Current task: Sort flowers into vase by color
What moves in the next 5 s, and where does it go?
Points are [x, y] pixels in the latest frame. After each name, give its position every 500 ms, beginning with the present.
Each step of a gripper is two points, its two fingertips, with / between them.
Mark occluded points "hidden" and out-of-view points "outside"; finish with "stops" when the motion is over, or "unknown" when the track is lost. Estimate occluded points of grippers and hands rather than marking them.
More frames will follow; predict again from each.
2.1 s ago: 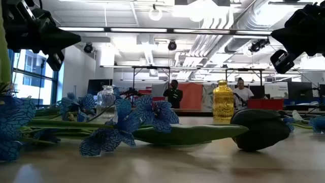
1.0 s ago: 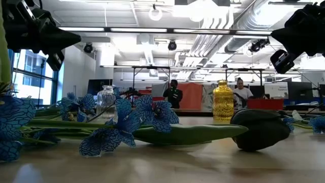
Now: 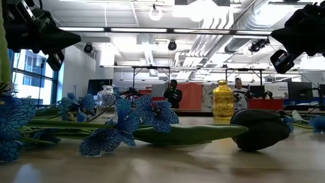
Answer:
robot's right gripper: [274, 34]/[274, 34] [274, 34]/[274, 34] [274, 34]/[274, 34] [258, 17]/[258, 17] [246, 2]/[246, 2] [234, 51]/[237, 53] [288, 98]/[302, 101] [285, 113]/[300, 116] [291, 114]/[306, 116] [293, 113]/[307, 114] [285, 120]/[299, 121]

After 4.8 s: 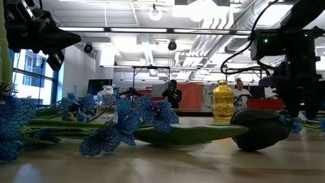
black tulip: [307, 121] [300, 121] [292, 121] [268, 103] [234, 49] [216, 16] [220, 33] [216, 49] [216, 66] [216, 75] [216, 76]
blue orchid stem: [315, 124] [303, 121] [292, 118] [292, 118] [296, 119] stops
robot's right gripper: [293, 118]/[307, 119] [278, 119]/[293, 121] [272, 118]/[287, 121] [270, 112]/[271, 112] [233, 39]/[233, 39] [213, 22]/[213, 23] [220, 26]/[220, 26] [214, 41]/[214, 41] [217, 42]/[218, 44] [227, 39]/[231, 47] [247, 26]/[246, 44]

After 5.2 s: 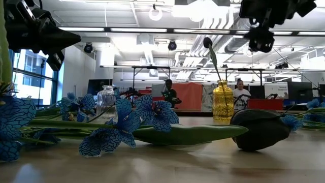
black tulip: [178, 131] [178, 131] [178, 131] [178, 131] [178, 131] [178, 131] [178, 132] [178, 132] [174, 109] [154, 21] [177, 23]
blue orchid stem: [76, 124] [76, 124] [76, 124] [76, 124] [76, 124] [76, 124] [69, 125] [55, 128] [65, 122] [71, 119] [71, 119]
robot's left gripper: [81, 40]/[81, 40] [83, 29]/[83, 29] outside [119, 11]/outside [156, 28]/[150, 9] [145, 91]/[131, 83] [138, 128]/[122, 130] [134, 136]/[118, 142] [134, 128]/[133, 129] outside outside
robot's right gripper: [249, 14]/[245, 36] outside outside outside outside outside outside/[238, 4] outside/[237, 5] outside/[238, 6] outside outside

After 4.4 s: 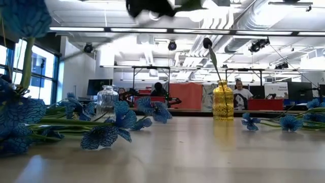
black tulip: [150, 20] [172, 22] [195, 24] [213, 27] [214, 36] [215, 42] [218, 46] [220, 58] [222, 69] [220, 74] [220, 74]
robot's left gripper: [175, 15]/[175, 15] outside [213, 0]/[213, 0] [216, 19]/[216, 19] [215, 25]/[215, 25] [217, 29]/[217, 29] [219, 33]/[219, 33] [221, 40]/[221, 39] [220, 49]/[224, 46] [205, 48]/[212, 45] [162, 54]/[168, 49]

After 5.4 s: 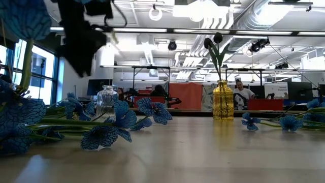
black tulip: [58, 115] [58, 115] [78, 85] [98, 55] [122, 22] [202, 12] [214, 21] [211, 28] [213, 35] [214, 41] [213, 50]
robot's left gripper: [82, 77]/[88, 76] [66, 105]/[70, 106] [62, 116]/[66, 118] [73, 100]/[73, 100] [137, 6]/[137, 6] outside outside [212, 17]/[212, 17] [212, 23]/[213, 23] [210, 27]/[215, 22] [208, 37]/[216, 29]

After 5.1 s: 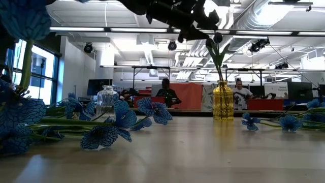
black tulip: [213, 52] [210, 68] [208, 71] [208, 71] [208, 73] stops
blue orchid stem: [297, 119] [297, 119] [297, 119] [297, 119] [297, 119] [297, 119] [297, 119] [297, 119] [305, 99] [269, 21] [208, 28]
robot's left gripper: [209, 37]/[217, 29] [197, 45]/[204, 39] [161, 59]/[167, 52] [154, 53]/[161, 42] [147, 36]/[154, 26] [152, 25]/[157, 11] [141, 20]/[144, 6] [144, 14]/[148, 1] outside outside outside
robot's right gripper: outside outside outside [258, 24]/[265, 28] [286, 75]/[305, 79] [267, 92]/[283, 91] [268, 112]/[283, 113] [278, 124]/[292, 125] [280, 107]/[280, 107] outside outside

